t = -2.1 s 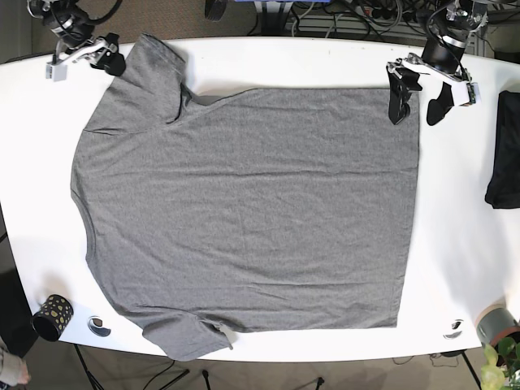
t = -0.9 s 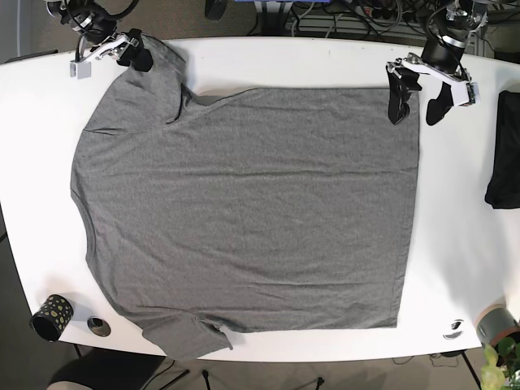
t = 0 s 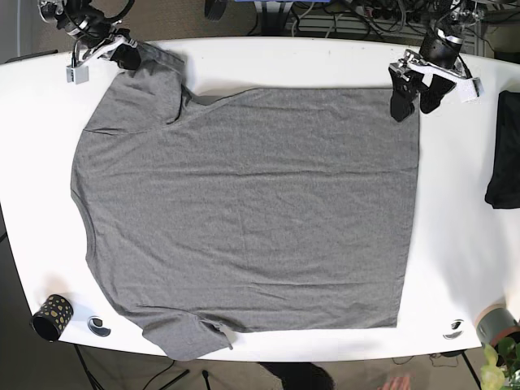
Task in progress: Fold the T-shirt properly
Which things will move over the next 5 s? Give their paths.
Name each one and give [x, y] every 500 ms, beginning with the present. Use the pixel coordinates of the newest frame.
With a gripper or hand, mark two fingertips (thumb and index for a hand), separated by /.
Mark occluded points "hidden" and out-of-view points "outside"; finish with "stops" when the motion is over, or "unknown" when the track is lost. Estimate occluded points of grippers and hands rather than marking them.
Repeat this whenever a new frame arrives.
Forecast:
grey T-shirt: [240, 203] [240, 203] [240, 203] [240, 203] [240, 201] [243, 195] [246, 188] [238, 203] [240, 227] [242, 236] [242, 237]
black folded garment: [510, 151] [510, 151] [505, 215] [500, 278] hidden hidden hidden hidden hidden hidden hidden
human hand: [410, 388]/[407, 375] [486, 284]/[492, 252] [493, 324]/[499, 291] [501, 363]/[507, 330] outside outside outside outside outside outside outside
robot's left gripper: [429, 108]/[402, 113] [437, 88]/[416, 99] [420, 90]/[400, 100] [409, 100]/[406, 101] [405, 105]/[404, 106] [421, 82]/[421, 82] [432, 120]/[431, 120] [418, 172]/[418, 172] [429, 212]/[428, 212] [428, 239]/[428, 239] [427, 244]/[426, 244]
robot's right gripper: [133, 65]/[132, 65] [132, 67]/[131, 67] [132, 67]/[131, 67] [131, 67]/[131, 67] [130, 67]/[129, 67] [134, 39]/[134, 39] [132, 68]/[131, 68] [131, 122]/[130, 122] [125, 178]/[124, 178] [125, 219]/[124, 218] [126, 230]/[122, 230]

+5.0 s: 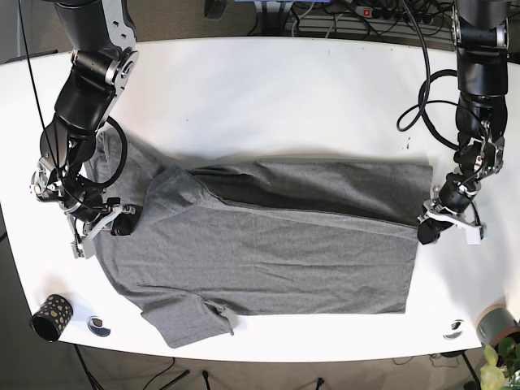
grey T-shirt: [242, 237] [242, 237] [242, 237] [242, 237] [242, 237] [239, 235] [235, 233] stops
robot's left gripper: [427, 244]/[426, 244] [430, 235]/[415, 238] [430, 211]/[402, 211] [429, 187]/[401, 186] [418, 187]/[412, 187] [416, 182]/[414, 182] [414, 172]/[412, 171] [425, 173]/[403, 171] [418, 171]/[397, 169] [409, 168]/[407, 168] [409, 168]/[407, 168]
robot's right gripper: [126, 230]/[122, 230] [115, 229]/[94, 230] [105, 180]/[71, 185] [123, 155]/[96, 158] [118, 155]/[103, 157] [99, 158]/[97, 158] [87, 159]/[86, 160] [106, 157]/[82, 161] [108, 175]/[84, 178] [105, 184]/[83, 184] [105, 180]/[83, 179]

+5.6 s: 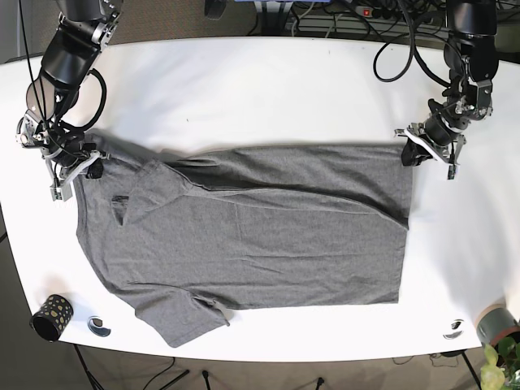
grey T-shirt: [232, 230] [236, 226] [240, 221] [241, 218] [241, 218] [241, 218] [244, 217] [245, 216] [249, 203] [259, 176] [264, 159]
robot's left gripper: [411, 166]/[410, 166] [417, 165]/[416, 165] [422, 160]/[421, 160] [424, 154]/[422, 154] [424, 154]/[422, 154] [424, 155]/[422, 155] [423, 155]/[422, 155] [427, 161]/[426, 161] [433, 147]/[432, 147] [448, 121]/[447, 120] [456, 102]/[455, 102]
robot's right gripper: [97, 175]/[95, 175] [83, 188]/[82, 188] [83, 196]/[82, 196] [93, 205]/[80, 204] [74, 187]/[55, 185] [82, 151]/[64, 149] [90, 155]/[72, 152] [86, 153]/[84, 152] [95, 130]/[93, 130] [93, 103]/[91, 104] [94, 82]/[91, 83]

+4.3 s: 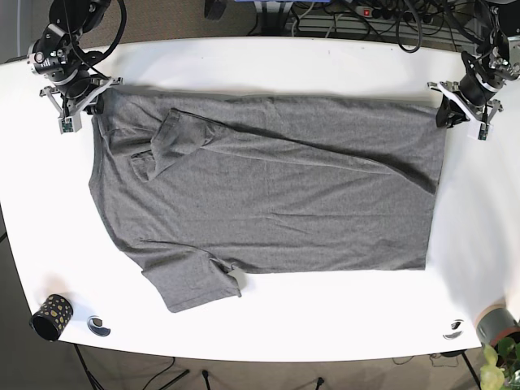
grey T-shirt: [256, 186] [262, 165] [265, 154] stops
robot's left gripper: [443, 130]/[442, 129] [456, 106]/[455, 106] [455, 97]/[454, 96] [481, 110]/[454, 102] [452, 137]/[425, 127] [439, 123]/[413, 113] [440, 119]/[414, 111] [440, 120]/[415, 111] [443, 116]/[417, 106] [428, 123]/[402, 112] [437, 121]/[410, 113]
robot's right gripper: [95, 111]/[93, 111] [91, 90]/[88, 90] [96, 74]/[93, 74] [109, 84]/[80, 83] [152, 95]/[123, 99] [198, 83]/[169, 93] [188, 114]/[187, 114] [183, 153]/[177, 155] [155, 184]/[139, 190] [127, 183]/[98, 190] [129, 165]/[98, 173]

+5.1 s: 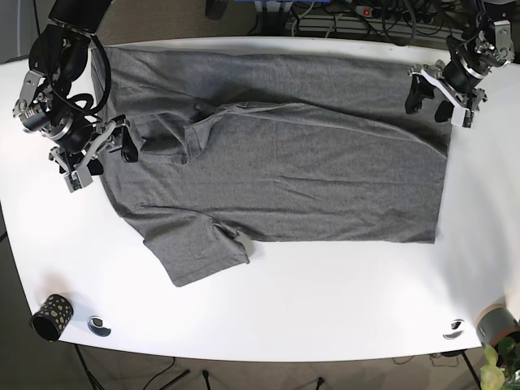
grey T-shirt: [265, 150] [265, 150] [265, 150] [265, 150] [265, 150] [265, 150] [265, 150] [265, 150] [264, 150] [263, 157] [261, 162]
robot's left gripper: [436, 121]/[410, 112] [434, 97]/[409, 90] [438, 90]/[413, 82] [454, 152]/[425, 142] [470, 206]/[442, 200] [468, 219]/[441, 217] [477, 227]/[450, 230] [456, 226]/[429, 231] [429, 232]/[409, 234] [420, 235]/[419, 235] [420, 246]/[418, 246]
robot's right gripper: [131, 161]/[100, 170] [134, 161]/[103, 170] [134, 163]/[103, 172] [127, 206]/[97, 211] [123, 232]/[95, 230] [135, 220]/[110, 217] [142, 219]/[129, 218] [138, 216]/[136, 216] [138, 217]/[137, 217] [129, 222]/[128, 222] [105, 229]/[104, 229]

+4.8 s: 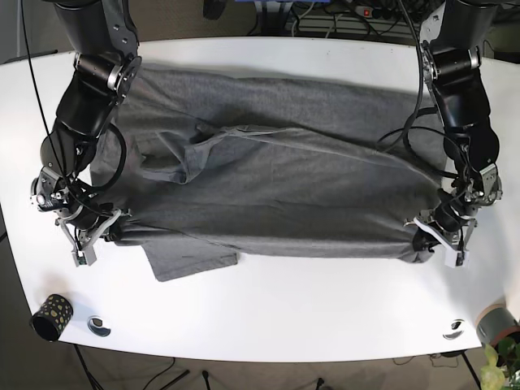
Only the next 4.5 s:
grey T-shirt: [262, 168] [261, 154] [254, 140] [252, 127] [252, 119] stops
robot's left gripper: [423, 252]/[421, 252] [419, 232]/[418, 232] [416, 191]/[415, 191] [432, 164]/[431, 164] [432, 158]/[431, 157] [448, 161]/[422, 152] [434, 171]/[407, 162] [434, 151]/[408, 143] stops
robot's right gripper: [115, 235]/[114, 235] [99, 212]/[98, 212] [105, 168]/[104, 168] [98, 139]/[97, 140] [100, 123]/[98, 123] [113, 124]/[77, 125] [141, 161]/[107, 166] [145, 183]/[113, 184] [166, 183]/[135, 185] [162, 176]/[150, 178]

